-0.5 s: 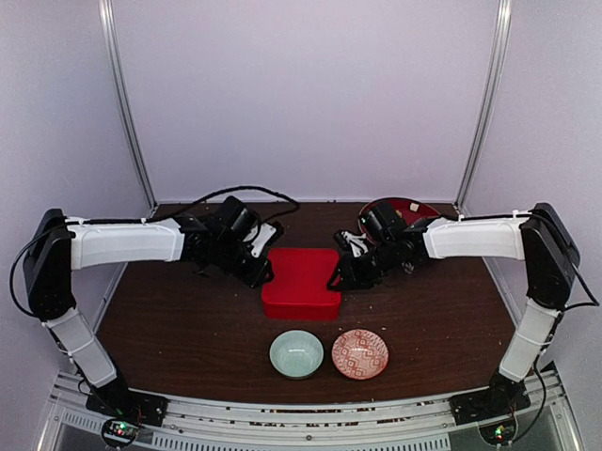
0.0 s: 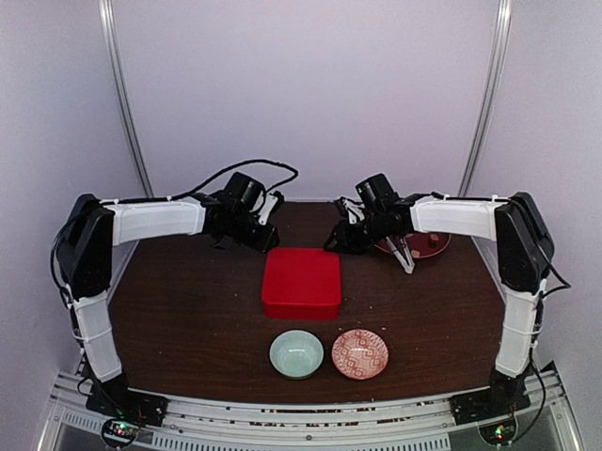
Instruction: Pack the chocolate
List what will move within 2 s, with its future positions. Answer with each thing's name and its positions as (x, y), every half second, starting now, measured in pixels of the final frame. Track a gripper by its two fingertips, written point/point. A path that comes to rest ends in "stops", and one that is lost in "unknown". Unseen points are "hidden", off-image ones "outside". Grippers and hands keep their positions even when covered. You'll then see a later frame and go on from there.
robot's left gripper: (270, 240)/(278, 244) (259, 250)/(274, 256) (250, 279)/(271, 286) (264, 276)/(286, 284) (208, 217)/(238, 221)
robot's right gripper: (325, 249)/(334, 251) (325, 250)/(339, 253) (338, 268)/(359, 273) (356, 244)/(379, 250) (403, 198)/(431, 204)

